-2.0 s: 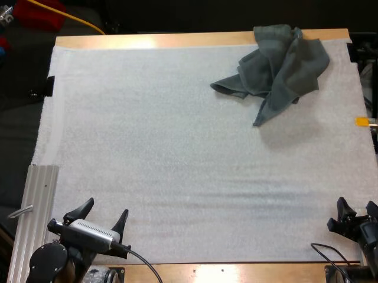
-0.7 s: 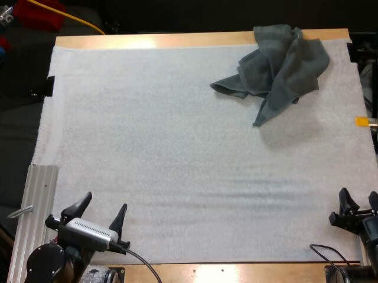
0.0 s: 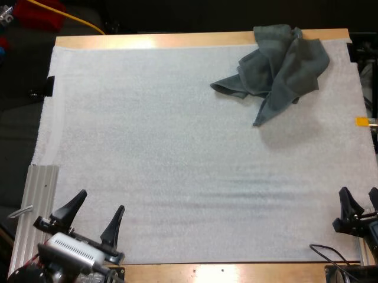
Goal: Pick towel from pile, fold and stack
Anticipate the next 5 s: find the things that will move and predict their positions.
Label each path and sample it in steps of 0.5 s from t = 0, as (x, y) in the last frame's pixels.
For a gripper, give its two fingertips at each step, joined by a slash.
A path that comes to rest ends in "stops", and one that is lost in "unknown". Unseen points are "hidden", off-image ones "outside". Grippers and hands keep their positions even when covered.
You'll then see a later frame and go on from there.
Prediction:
dark gray towel: (295, 77) (295, 77) (295, 77) (295, 77) (295, 77) (295, 77) (295, 77) (295, 77) (295, 78) (289, 82) (283, 87)
robot's left gripper: (88, 197)/(120, 210) (99, 203)/(128, 221) (103, 202)/(131, 221) (103, 203)/(131, 221) (103, 203)/(131, 221) (104, 205)/(132, 223) stops
robot's right gripper: (344, 192)/(377, 188) (343, 200)/(377, 194) (338, 175)/(370, 169) (322, 135)/(351, 131) (282, 116)/(308, 116) (271, 108)/(295, 114) (259, 111)/(280, 118) (253, 110)/(265, 116) (267, 118)/(268, 118) (290, 85)/(290, 84) (303, 43)/(304, 43)

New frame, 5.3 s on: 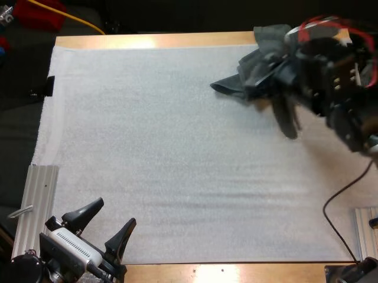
dark gray towel: (280, 90) (213, 127) (190, 145) (196, 155) (208, 156) (217, 160) stops
robot's left gripper: (104, 206)/(132, 223) (104, 206)/(132, 223) (104, 207)/(132, 223) (105, 209)/(132, 224) (105, 209)/(132, 224) (105, 209)/(132, 224) (105, 209)/(132, 225) (107, 212)/(134, 227) (114, 203)/(140, 212) (116, 201)/(141, 209) (121, 205)/(145, 213)
robot's right gripper: (264, 57)/(265, 56) (213, 91)/(214, 91) (166, 121)/(167, 120) (202, 128)/(203, 127) (246, 140)/(247, 139) (267, 158)/(270, 155) (263, 166)/(283, 146) (268, 162)/(296, 146) (283, 163)/(315, 151) (293, 183)/(325, 173) (287, 185)/(317, 177)

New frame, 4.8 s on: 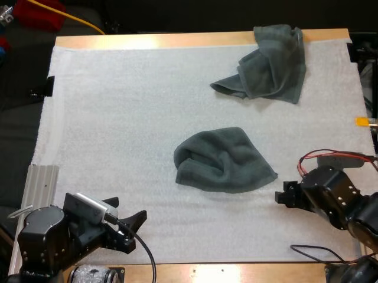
robot's left gripper: (120, 203)/(144, 211) (121, 205)/(145, 213) (121, 205)/(145, 213) (121, 206)/(145, 213) (121, 206)/(145, 213) (121, 206)/(145, 213) (121, 206)/(145, 213) (121, 206)/(145, 213) (125, 198)/(148, 203) (152, 184)/(170, 185) (179, 183)/(197, 185)
robot's right gripper: (286, 185)/(317, 176) (290, 176)/(318, 173) (284, 172)/(305, 174) (274, 168)/(292, 172) (267, 169)/(284, 173) (265, 170)/(280, 174) (266, 169)/(279, 174) (260, 170)/(272, 174) (279, 172)/(280, 172) (284, 177)/(285, 177) (284, 178)/(285, 178)

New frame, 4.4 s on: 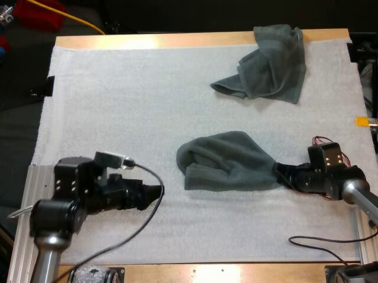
dark gray towel: (226, 163) (226, 163) (226, 163) (226, 163) (226, 163) (227, 160) (225, 153) (214, 178) (215, 201) (213, 204) (210, 202)
robot's left gripper: (146, 184)/(165, 185) (176, 184)/(194, 186) (184, 184)/(202, 184) (190, 183)/(207, 182) (197, 185)/(205, 184) (197, 171)/(197, 171) (191, 146)/(191, 146) (166, 176)/(167, 176) (173, 204)/(173, 205) (168, 211)/(169, 211) (176, 203)/(177, 203)
robot's right gripper: (284, 177)/(285, 177) (284, 177)/(285, 177) (284, 178)/(285, 178) (284, 178)/(285, 178) (284, 178)/(285, 178) (282, 179)/(282, 179) (277, 151)/(278, 151) (270, 155)/(270, 154) (275, 183)/(276, 183) (277, 191)/(278, 190) (264, 177)/(265, 177)

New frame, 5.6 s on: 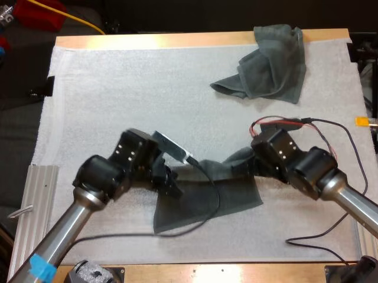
dark gray towel: (206, 189) (203, 185) (202, 180) stops
robot's left gripper: (179, 173)/(180, 173) (172, 158)/(173, 158) (161, 145)/(161, 145) (152, 142)/(171, 142) (153, 133)/(170, 129) (135, 122)/(145, 110) (135, 127)/(149, 121) (117, 148)/(137, 146) (115, 167)/(137, 171) (115, 171)/(137, 176) (115, 171)/(137, 176)
robot's right gripper: (256, 153)/(256, 152) (244, 145)/(245, 145) (239, 135)/(239, 135) (218, 116)/(237, 118) (212, 112)/(233, 111) (211, 130)/(231, 124) (224, 144)/(245, 135) (211, 175)/(231, 158) (214, 176)/(232, 161) (227, 170)/(227, 169) (209, 168)/(210, 167)

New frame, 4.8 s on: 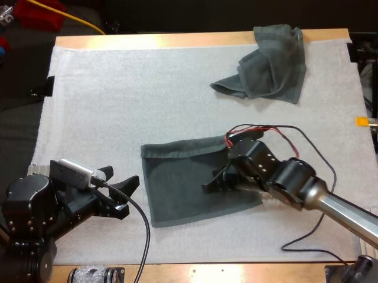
dark gray towel: (200, 178) (200, 178) (200, 178) (200, 177) (199, 175) (199, 173) stops
robot's left gripper: (115, 171)/(137, 176) (115, 172)/(137, 176) (115, 172)/(137, 176) (115, 172)/(137, 176) (115, 172)/(137, 176) (115, 172)/(137, 176) (122, 182)/(146, 187) (123, 199)/(146, 202) (118, 212)/(144, 214) (123, 224)/(148, 222) (127, 226)/(151, 224)
robot's right gripper: (215, 168)/(215, 168) (207, 167)/(207, 166) (203, 156)/(203, 156) (202, 153)/(202, 153) (195, 130)/(195, 130) (180, 110)/(201, 99) (202, 125)/(227, 110) (236, 150)/(264, 134) (251, 160)/(281, 144) (249, 183)/(275, 171) (257, 189)/(280, 186)

